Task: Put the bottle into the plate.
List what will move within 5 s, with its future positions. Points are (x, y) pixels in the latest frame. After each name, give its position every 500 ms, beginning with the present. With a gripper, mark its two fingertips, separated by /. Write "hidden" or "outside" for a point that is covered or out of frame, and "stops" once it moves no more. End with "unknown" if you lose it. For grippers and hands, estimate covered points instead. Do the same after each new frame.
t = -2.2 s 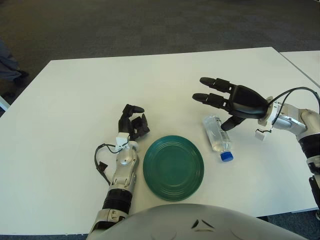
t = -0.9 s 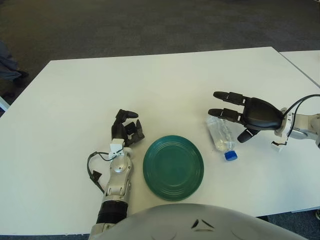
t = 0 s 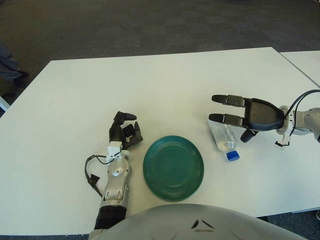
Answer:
left gripper: (137, 121)/(137, 118) (137, 123)/(137, 119) (138, 124)/(138, 120) (138, 126)/(138, 122) (139, 126)/(139, 122) (141, 127)/(141, 123) (142, 129)/(143, 125) (143, 130)/(143, 125) (146, 130)/(146, 125) stops
right gripper: (242, 140)/(209, 117) (245, 141)/(209, 125) (247, 143)/(209, 131) (248, 146)/(208, 134) (251, 149)/(209, 136) (255, 151)/(211, 136) (257, 152)/(211, 134) (254, 152)/(209, 134) (254, 151)/(210, 134) (255, 153)/(210, 138) (253, 157)/(209, 144)

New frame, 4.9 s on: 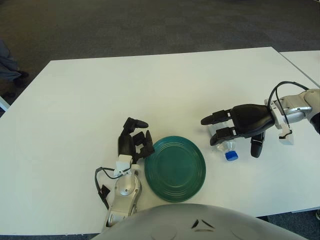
clear water bottle with blue cap: (222, 136) (222, 136) (222, 136) (221, 136) (220, 138) (218, 139) (216, 142) (213, 143) (210, 144) (207, 145) (207, 145)
green plate: (175, 169) (175, 169) (175, 169) (175, 169) (170, 172) stops
left gripper: (148, 130)/(148, 126) (149, 132)/(149, 128) (145, 134)/(146, 130) (142, 138)/(142, 134) (141, 142)/(141, 137) (139, 145)/(140, 141) (137, 147)/(138, 142) (136, 148)/(136, 143) (136, 149)/(136, 144) stops
right gripper: (255, 157)/(210, 143) (243, 160)/(202, 144) (242, 164)/(198, 146) (238, 165)/(198, 145) (235, 168)/(194, 149) (231, 173)/(190, 154) (228, 178)/(186, 158) (223, 181)/(188, 161) (220, 181)/(194, 164) (217, 182)/(201, 167) (217, 182)/(202, 169)

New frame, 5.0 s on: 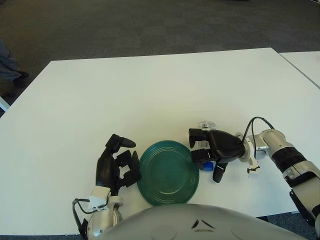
clear water bottle with blue cap: (207, 145) (206, 145) (204, 141) (201, 138) (199, 134) (197, 134) (194, 134) stops
left gripper: (135, 151)/(135, 145) (135, 151)/(136, 145) (135, 151)/(136, 145) (135, 150)/(136, 145) (135, 150)/(135, 145) (137, 148)/(137, 142) (138, 145)/(139, 140) (139, 144)/(140, 139) stops
right gripper: (217, 182)/(202, 169) (217, 182)/(202, 170) (216, 176)/(203, 165) (215, 171)/(203, 160) (214, 166)/(203, 155) (215, 161)/(205, 150) (215, 156)/(206, 146) (218, 154)/(200, 141) (222, 153)/(192, 136) (221, 153)/(186, 134) (221, 154)/(183, 134)

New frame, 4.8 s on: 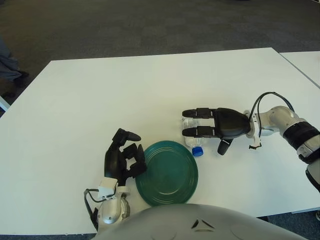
clear water bottle with blue cap: (193, 133) (193, 133) (193, 132) (193, 130) (194, 126) (192, 124) (190, 124) (187, 124) (183, 125) stops
left gripper: (141, 144)/(141, 139) (143, 144)/(143, 139) (145, 143)/(145, 138) (146, 143)/(147, 138) stops
right gripper: (221, 154)/(182, 133) (222, 154)/(184, 135) (225, 155)/(186, 136) (230, 156)/(190, 137) (232, 155)/(193, 135) (228, 155)/(190, 136) (223, 155)/(186, 136) (220, 153)/(184, 136) (219, 150)/(183, 133) (218, 148)/(181, 132) (218, 147)/(182, 132)

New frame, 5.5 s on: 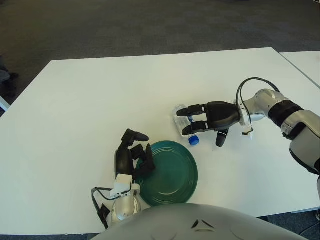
clear water bottle with blue cap: (186, 125) (185, 121) (186, 119) (186, 119) (188, 119) (193, 115) (194, 114) (195, 112) stops
green plate: (166, 174) (166, 174) (166, 174) (166, 174) (166, 174) (166, 174) (166, 174) (166, 174) (166, 175) (163, 177) (161, 178)
left gripper: (149, 144)/(149, 139) (149, 144)/(149, 139) (149, 144)/(149, 139) (149, 144)/(149, 139) (149, 144)/(149, 139) (150, 143)/(150, 138) (153, 137)/(153, 133) (155, 126)/(155, 122) (156, 117)/(156, 114) (154, 113)/(154, 110) (152, 111)/(152, 108)
right gripper: (219, 146)/(182, 133) (218, 145)/(182, 133) (221, 144)/(185, 134) (219, 148)/(188, 138) (217, 151)/(192, 142) (213, 146)/(199, 139) (211, 139)/(201, 132) (210, 128)/(202, 119) (206, 118)/(201, 105) (197, 108)/(194, 90) (192, 100)/(192, 78)

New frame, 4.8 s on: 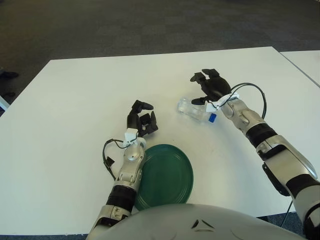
clear water bottle with blue cap: (197, 110) (195, 112) (188, 119) (186, 121) stops
green plate: (162, 179) (161, 178) (162, 178) (161, 177) (158, 172) (157, 172) (158, 174) (158, 175) (158, 176) stops
left gripper: (153, 111)/(153, 108) (151, 111)/(151, 108) (151, 111)/(151, 108) (151, 111)/(151, 108) (148, 109)/(148, 107) (146, 108)/(146, 105) (144, 107)/(145, 104) (141, 104)/(142, 102) (138, 102)/(138, 99) (134, 101)/(137, 98) (133, 100)/(136, 97)
right gripper: (192, 102)/(190, 80) (189, 100)/(191, 77) (180, 105)/(180, 78) (184, 104)/(184, 76) (189, 102)/(187, 70) (191, 101)/(187, 67) (191, 103)/(186, 69) (191, 106)/(184, 73) (190, 111)/(183, 78) (186, 115)/(181, 83) (184, 118)/(179, 86)

